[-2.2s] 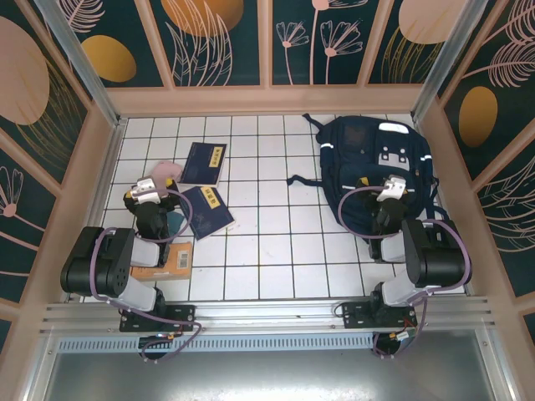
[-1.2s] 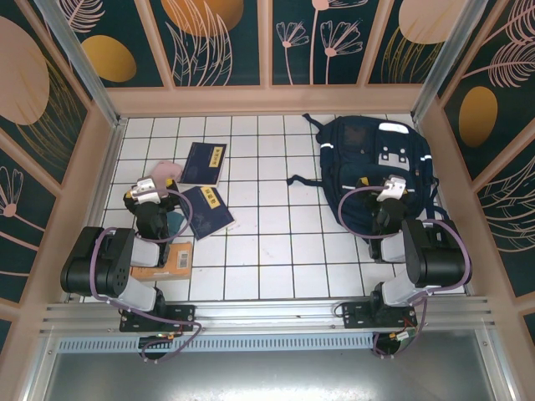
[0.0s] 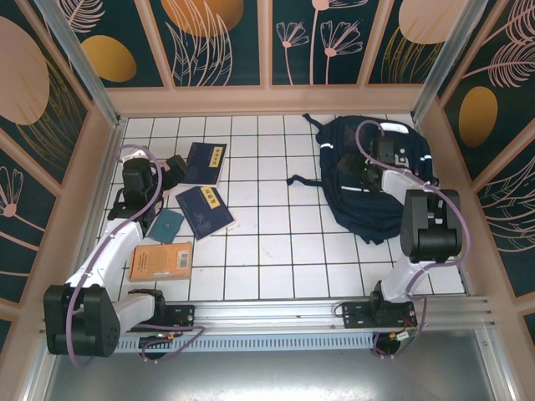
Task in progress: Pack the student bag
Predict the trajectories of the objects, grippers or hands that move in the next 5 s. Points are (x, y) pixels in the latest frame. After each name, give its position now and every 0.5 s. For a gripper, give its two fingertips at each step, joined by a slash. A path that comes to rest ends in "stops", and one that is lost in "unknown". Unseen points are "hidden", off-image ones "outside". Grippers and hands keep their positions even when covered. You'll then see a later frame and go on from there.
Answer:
navy backpack: (374, 175) (334, 178) (293, 180) (293, 179) (293, 177) (293, 175) (292, 173) (292, 168) (292, 162) stops
left gripper: (177, 157)/(186, 170) (188, 167)/(198, 179) (199, 176)/(210, 188) (263, 190)/(265, 204) (311, 202)/(305, 216) (312, 209)/(307, 216) (306, 204)/(303, 207) (304, 193)/(301, 196) (299, 175)/(296, 178) (298, 171)/(295, 175) (297, 170)/(294, 173)
right gripper: (344, 158)/(339, 168) (320, 155)/(315, 165) (296, 152)/(290, 162) (329, 170)/(324, 180) (346, 177)/(342, 187) (354, 177)/(350, 188) (348, 183)/(344, 193) (339, 188)/(334, 199) (329, 180)/(325, 193) (325, 174)/(323, 183) (324, 172)/(323, 178)

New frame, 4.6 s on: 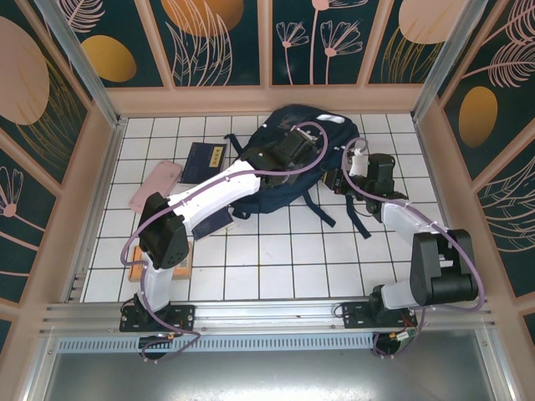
left gripper: (298, 171)/(295, 175) (297, 170)/(293, 173) (296, 169)/(293, 172) (292, 165)/(288, 168) (288, 163)/(285, 166) (287, 160)/(283, 163) (285, 158)/(282, 161) (285, 159)/(282, 162) (285, 159)/(282, 162) (286, 161)/(283, 164) (287, 164)/(284, 167)
right gripper: (324, 173)/(323, 181) (324, 172)/(324, 177) (326, 185)/(325, 190) (324, 180)/(323, 186) (316, 170)/(311, 178) (316, 168)/(308, 177) (316, 166)/(307, 174) (317, 166)/(314, 169) (320, 165)/(317, 168) (319, 172)/(316, 175) (317, 180)/(314, 184)

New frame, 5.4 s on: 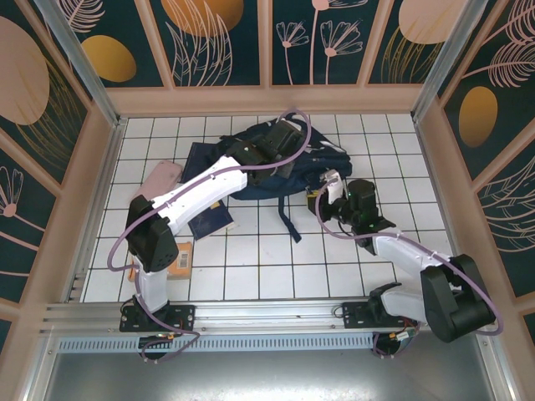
navy backpack: (283, 161) (288, 165) (288, 163) (288, 163) (288, 163) (288, 163) (288, 163) (289, 163) (291, 163) (296, 165) (302, 163)
left gripper: (288, 170)/(284, 174) (294, 178)/(291, 181) (287, 170)/(284, 173) (286, 168)/(283, 171) (286, 168)/(283, 171) (286, 167)/(283, 171) (286, 167)/(283, 170) (287, 167)/(283, 171) (292, 169)/(288, 172) (297, 174)/(293, 177) (293, 180)/(289, 183)
right gripper: (309, 190)/(308, 194) (306, 190)/(305, 199) (320, 177)/(317, 189) (321, 173)/(317, 184) (320, 173)/(316, 183) (319, 173)/(316, 182) (318, 173)/(316, 181) (316, 178)/(314, 182) (304, 190)/(303, 194) (298, 203)/(298, 207) (317, 198)/(317, 203)

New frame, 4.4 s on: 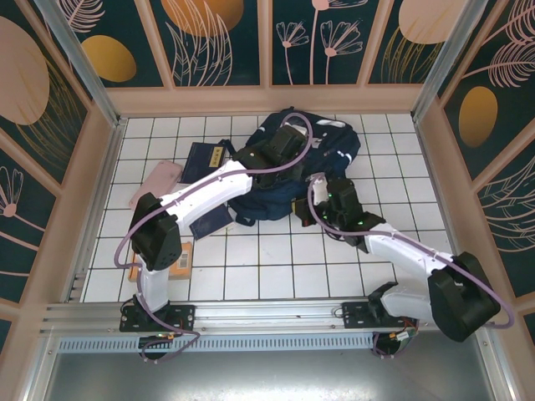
navy backpack: (294, 165) (301, 164) (307, 162) (308, 160) (303, 156) (287, 160) stops
left gripper: (298, 173)/(294, 176) (293, 179)/(290, 182) (289, 185)/(286, 188) (292, 188)/(289, 191) (286, 189)/(282, 191) (292, 191)/(285, 196) (300, 188)/(293, 194) (298, 183)/(295, 185) (299, 173)/(296, 176) (299, 165)/(295, 168) (296, 165)/(293, 167)
right gripper: (294, 204)/(294, 208) (313, 199)/(313, 203) (333, 195)/(332, 199) (333, 190)/(332, 195) (331, 183)/(330, 187) (328, 178)/(327, 182) (327, 176)/(327, 180) (323, 179)/(323, 183) (313, 186)/(313, 192) (305, 193)/(304, 200) (324, 176)/(339, 195)

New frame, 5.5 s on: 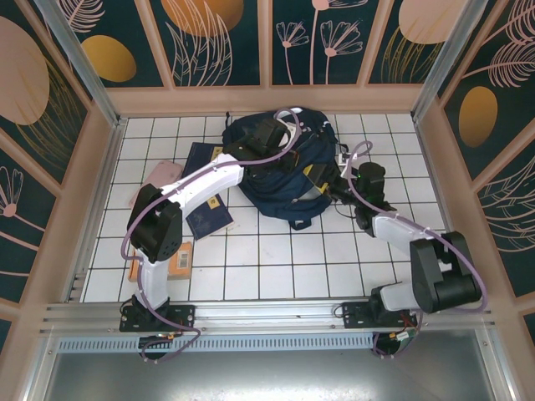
left gripper: (295, 161)/(293, 167) (271, 147)/(273, 164) (284, 185)/(284, 201) (282, 197)/(281, 209) (275, 203)/(275, 210) (268, 207)/(267, 211) (260, 207)/(259, 212) (262, 210)/(261, 214) (263, 213)/(262, 217) stops
right gripper: (306, 170)/(322, 190) (303, 169)/(315, 190) (296, 167)/(308, 188) (294, 169)/(305, 188) (292, 173)/(304, 190) (292, 176)/(304, 191) (298, 175)/(309, 191) (298, 192)/(310, 212) (299, 194)/(310, 211) stops

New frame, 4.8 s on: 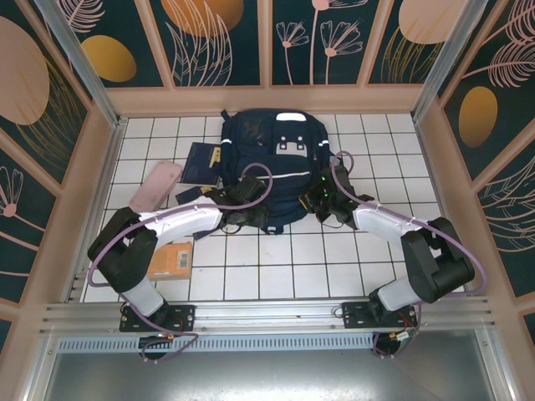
navy backpack: (275, 165) (275, 165) (278, 165) (292, 165) (300, 161) (303, 156) stops
blue notebook with yellow label: (206, 211) (206, 211) (206, 211) (206, 211) (206, 211) (206, 211) (206, 211) (206, 211) (213, 219) (241, 243) (242, 244)
left gripper: (264, 217)/(263, 221) (264, 214)/(263, 218) (257, 213)/(256, 217) (257, 199)/(256, 204) (256, 184)/(255, 189) (254, 169)/(253, 176) (203, 180)/(207, 190) (181, 190)/(187, 199) (182, 191)/(188, 200) (197, 194)/(204, 204) (215, 211)/(222, 222)
right gripper: (301, 198)/(308, 209) (301, 198)/(308, 209) (313, 195)/(319, 206) (334, 193)/(340, 203) (343, 187)/(348, 196) (339, 178)/(345, 187) (250, 194)/(253, 206) (212, 206)/(218, 217) (218, 225)/(224, 234) (248, 241)/(255, 250) (249, 226)/(253, 239)

